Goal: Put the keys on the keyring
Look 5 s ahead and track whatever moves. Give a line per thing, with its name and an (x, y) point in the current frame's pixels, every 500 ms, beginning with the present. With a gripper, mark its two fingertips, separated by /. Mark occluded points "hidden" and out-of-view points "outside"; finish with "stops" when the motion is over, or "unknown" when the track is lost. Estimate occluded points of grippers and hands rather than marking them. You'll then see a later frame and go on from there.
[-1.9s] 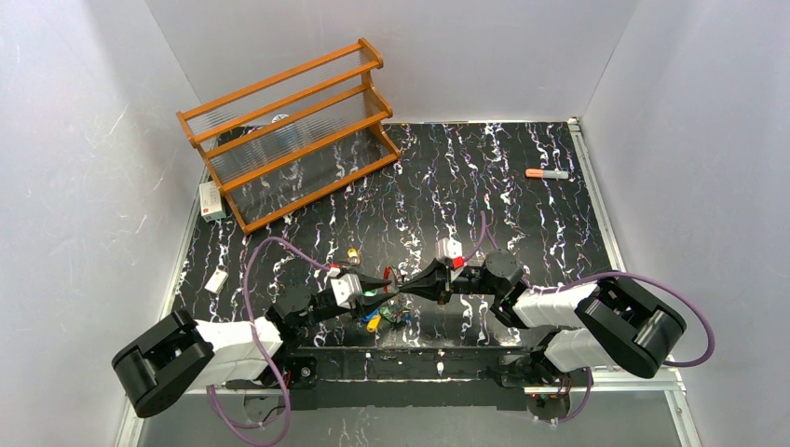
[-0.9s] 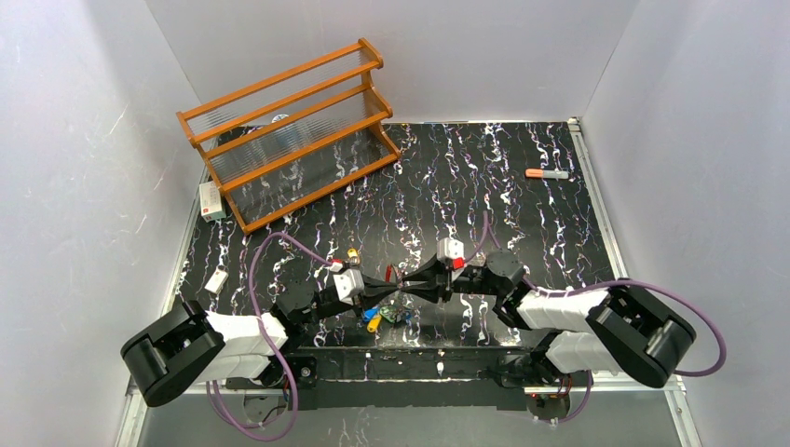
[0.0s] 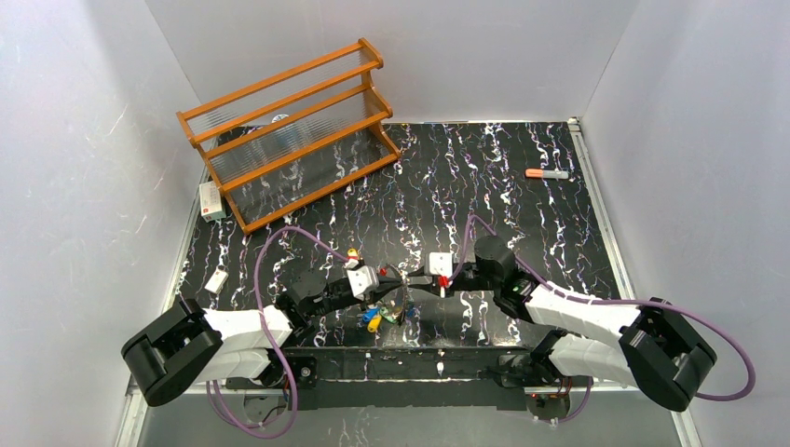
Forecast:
keyring with red grip and coloured keys: (391, 298) (391, 298) (385, 279) (363, 279) (341, 279) (330, 278) (329, 277) (330, 277) (330, 278) (334, 285) (343, 297)
small key with yellow tag: (353, 257) (353, 257) (353, 257) (353, 257) (353, 257) (353, 257) (353, 257) (353, 257) (354, 258) (365, 256) (383, 251)
robot's left gripper: (402, 282)/(402, 282) (402, 282)/(402, 282) (382, 264)/(382, 264) (359, 260)/(359, 260) (329, 258)/(329, 258) (318, 262)/(318, 262) (318, 263)/(318, 263) (319, 264)/(319, 264) (321, 264)/(321, 264) (326, 265)/(326, 265) (349, 271)/(349, 271)
robot's right gripper: (408, 285)/(408, 275) (406, 283)/(405, 272) (400, 259)/(413, 227) (398, 221)/(423, 197) (379, 224)/(401, 215) (357, 251)/(368, 246) (356, 269)/(362, 266) (355, 266)/(362, 263) (358, 261)/(358, 261) (369, 256)/(369, 256) (395, 238)/(395, 238)

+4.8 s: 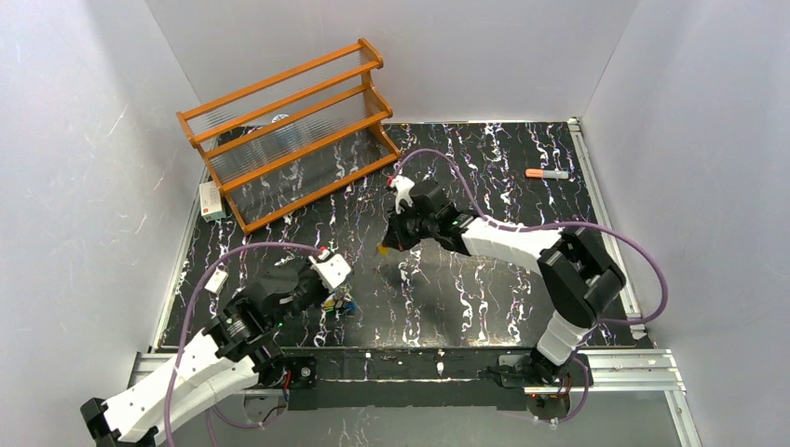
keyring with red grip and coloured keys: (337, 296) (354, 298) (362, 297) (369, 296) stops
small key with yellow tag: (383, 251) hidden hidden (405, 285) (394, 287) (388, 287) (388, 284) (388, 285) (387, 288) (385, 292) (385, 295)
robot's left gripper: (340, 268)/(340, 268) (371, 270)/(371, 270) (382, 279)/(382, 279) stops
robot's right gripper: (383, 242)/(383, 242) (415, 238)/(415, 238) (415, 264)/(415, 264) (401, 283)/(401, 283) (394, 284)/(394, 284) (392, 280)/(392, 280) (395, 273)/(395, 273) (396, 277)/(396, 277) (394, 277)/(395, 277) (396, 281)/(401, 270) (398, 296)/(397, 282)

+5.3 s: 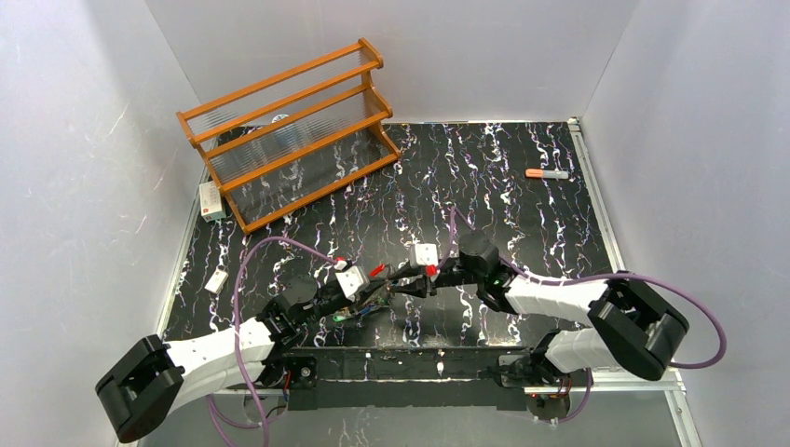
keyring with red grip and coloured keys: (370, 294) (372, 294) (370, 294) (380, 292) (386, 296) stops
small key with yellow tag: (386, 296) (386, 296) (385, 295) (402, 297) (410, 303) stops
robot's left gripper: (386, 281)/(386, 281) (387, 282)/(387, 282) (387, 282)/(387, 282) (382, 274)/(389, 288) (393, 288)/(396, 299) (404, 296)/(405, 301) (409, 299)/(409, 300) (406, 294)/(406, 297) (400, 289)/(403, 299) (406, 295)/(406, 297) (406, 295)/(406, 295)
robot's right gripper: (389, 290)/(388, 278) (388, 288)/(387, 278) (387, 282)/(387, 282) (403, 287)/(403, 287) (410, 295)/(410, 295) stops

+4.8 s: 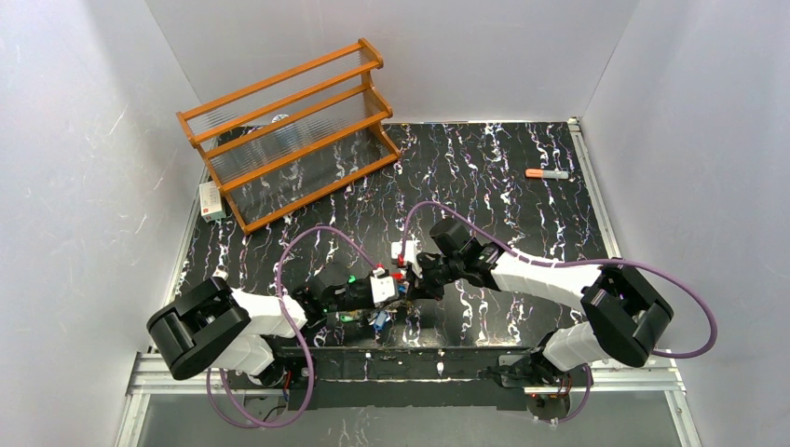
small key with yellow tag: (410, 305) (401, 300) (382, 308) (376, 307) (380, 305) (377, 307) (375, 308) (375, 309) (376, 311) (369, 317) (362, 321)
robot's left gripper: (407, 296)/(407, 296) (402, 287)/(402, 287) (400, 278)/(400, 278) (401, 278)/(401, 278) (401, 278)/(401, 278) (401, 278)/(401, 278) (400, 279)/(400, 279) (400, 279)/(400, 279) (399, 279)/(399, 279) (389, 271)/(398, 288) (398, 283)/(401, 293)
robot's right gripper: (406, 298)/(406, 298) (408, 285)/(410, 272) (407, 282)/(407, 274) (405, 287)/(405, 277) (403, 279)/(403, 277) (405, 279)/(405, 266) (405, 282)/(405, 273) (404, 284)/(404, 277) (402, 279)/(402, 279) (412, 285)/(412, 285) (409, 289)/(409, 289)

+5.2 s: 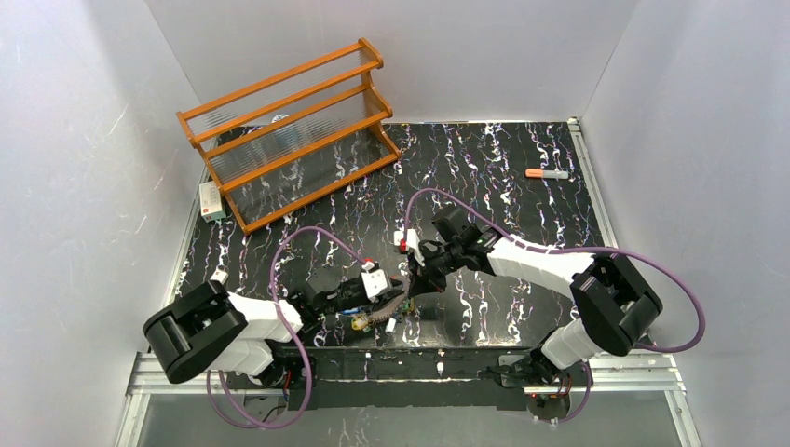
small key with yellow tag: (359, 322) (359, 322) (361, 322) (367, 319) (375, 314) (380, 311) (378, 313) (373, 322) (367, 326) stops
robot's left gripper: (403, 285)/(405, 290) (410, 290)/(410, 290) (410, 290)/(410, 290) (403, 282)/(403, 282) (402, 274)/(402, 274) (403, 275)/(403, 275) (398, 268)/(404, 279) (390, 270)/(398, 285) (398, 288)/(401, 296) (403, 295)/(404, 298) (404, 297)/(404, 297)
robot's right gripper: (409, 294)/(409, 294) (410, 294)/(410, 294) (410, 294)/(410, 294) (413, 278)/(415, 264) (409, 278)/(408, 264) (404, 277)/(404, 273) (405, 274)/(405, 274) (411, 288)/(411, 288) (407, 294)/(407, 294) (404, 299)/(404, 299) (404, 300)/(404, 300)

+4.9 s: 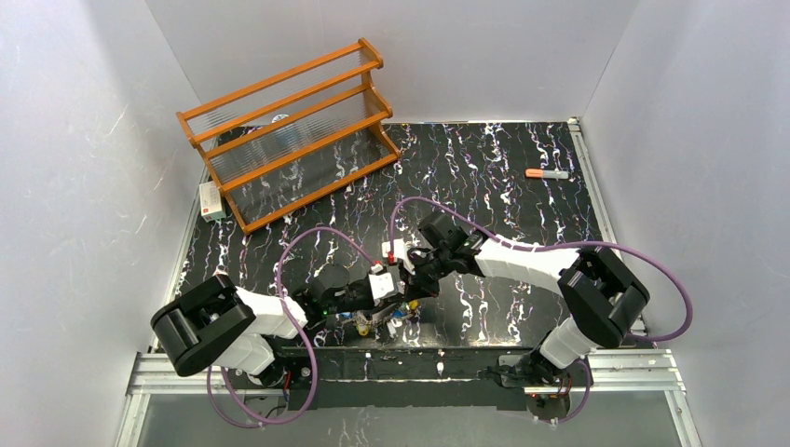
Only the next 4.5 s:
keyring with red grip and coloured keys: (383, 307) (379, 309) (385, 297) (390, 293) (390, 293) (391, 295) (390, 300) (387, 304) stops
small key with yellow tag: (363, 328) (362, 328) (366, 321) (378, 312) (378, 313) (375, 316) (370, 322) (366, 325) stops
robot's left gripper: (404, 298)/(404, 298) (399, 292)/(399, 292) (399, 279)/(399, 279) (399, 278)/(399, 278) (398, 280)/(398, 280) (395, 274)/(399, 284) (396, 277)/(400, 290) (405, 291)/(406, 296) (406, 294)/(406, 294) (398, 289)/(398, 289)
robot's right gripper: (404, 300)/(404, 300) (397, 294)/(396, 280) (403, 282)/(402, 267) (402, 280)/(401, 271) (400, 279)/(400, 279) (405, 280)/(405, 280) (409, 287)/(409, 287) (407, 292)/(407, 292) (407, 295)/(407, 295) (406, 285)/(407, 273)

